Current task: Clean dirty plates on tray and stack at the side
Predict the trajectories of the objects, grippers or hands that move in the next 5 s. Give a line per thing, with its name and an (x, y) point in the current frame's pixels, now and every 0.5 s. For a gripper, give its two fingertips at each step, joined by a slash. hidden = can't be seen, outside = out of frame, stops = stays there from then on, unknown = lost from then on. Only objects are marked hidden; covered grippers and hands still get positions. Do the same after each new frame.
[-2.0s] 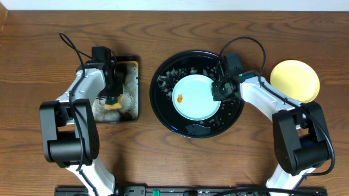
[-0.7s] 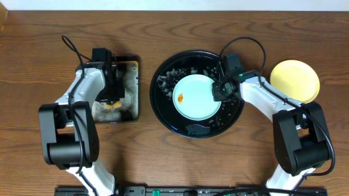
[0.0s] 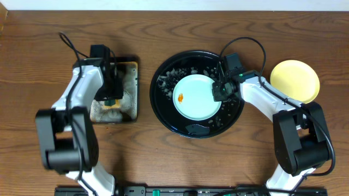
green and yellow sponge: (112, 97) (112, 98) (113, 99) (114, 88) (118, 73) (158, 75) (184, 91) (188, 99) (183, 95) (178, 89) (175, 88)
robot's left gripper: (109, 98)/(119, 97) (105, 95)/(117, 94) (112, 100)/(114, 100) (115, 92)/(116, 92) (116, 78)/(118, 77) (160, 76)/(161, 76) (184, 93)/(186, 93) (189, 102)/(191, 102) (176, 97)/(178, 97) (166, 92)/(168, 93) (156, 86)/(157, 86)

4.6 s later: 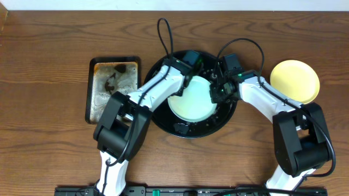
pale green plate: (193, 99) (197, 99) (201, 98) (204, 98) (204, 98) (210, 83) (216, 73) (218, 73) stops
green and yellow sponge: (178, 87) (174, 88) (170, 89) (169, 90) (169, 90) (169, 90) (169, 90) (169, 90) (169, 90) (168, 89) (164, 83)
robot's right gripper: (215, 96)/(215, 96) (223, 93)/(223, 93) (229, 74)/(232, 73) (227, 93)/(231, 92) (225, 95)/(227, 95) (231, 85)/(231, 85) (229, 64)/(229, 64) (226, 61)/(226, 61) (228, 58)/(228, 58) stops

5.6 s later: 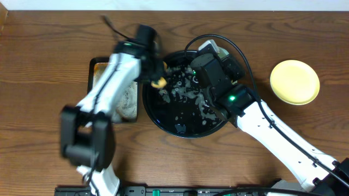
pale green plate: (219, 73) (219, 73) (219, 73) (221, 73) (224, 81) (224, 86) (224, 88) (222, 87) (220, 87) stops
green and yellow sponge: (159, 76) (124, 75) (118, 91) stops
robot's left gripper: (155, 76)/(159, 75) (113, 77)/(118, 77) (101, 84)/(122, 84) (110, 74)/(132, 72) (113, 76)/(134, 73) stops
robot's right gripper: (228, 58)/(228, 58) (228, 58)/(228, 58) (228, 58)/(228, 58) (232, 58)/(232, 58) (237, 61)/(237, 61) (243, 62)/(243, 62) (251, 75)/(265, 75) (242, 87)/(249, 87) (241, 85)/(248, 85) (239, 80)/(247, 80) (241, 85)/(241, 85)

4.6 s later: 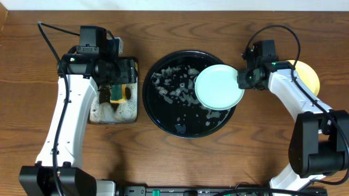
pale green plate: (219, 87) (219, 88) (247, 86) (275, 84) (303, 82) (296, 81) stops
robot's left gripper: (116, 76)/(137, 74) (116, 76)/(137, 74) (116, 76)/(137, 74) (116, 76)/(137, 74) (116, 76)/(137, 74) (116, 78)/(137, 75) (112, 73)/(133, 71) (98, 83)/(128, 82) (97, 87)/(127, 86) stops
robot's right gripper: (239, 81)/(247, 81) (241, 85)/(241, 85) (260, 80)/(260, 80) (302, 87)/(302, 87) (326, 95)/(326, 95) (315, 85)/(320, 91) (303, 65)/(311, 71) (243, 71)/(267, 65) (227, 83)/(250, 76) (229, 91)/(254, 83) (246, 106)/(277, 84)

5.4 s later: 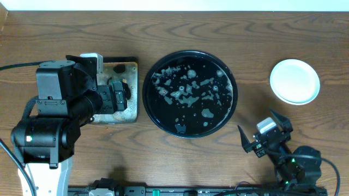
robot's left gripper: (97, 87)/(127, 86) (97, 87)/(127, 86) (97, 87)/(127, 86) (97, 87)/(127, 86) (71, 89)/(107, 89) (76, 104)/(109, 103) (92, 109)/(120, 108) (100, 111)/(127, 110) stops

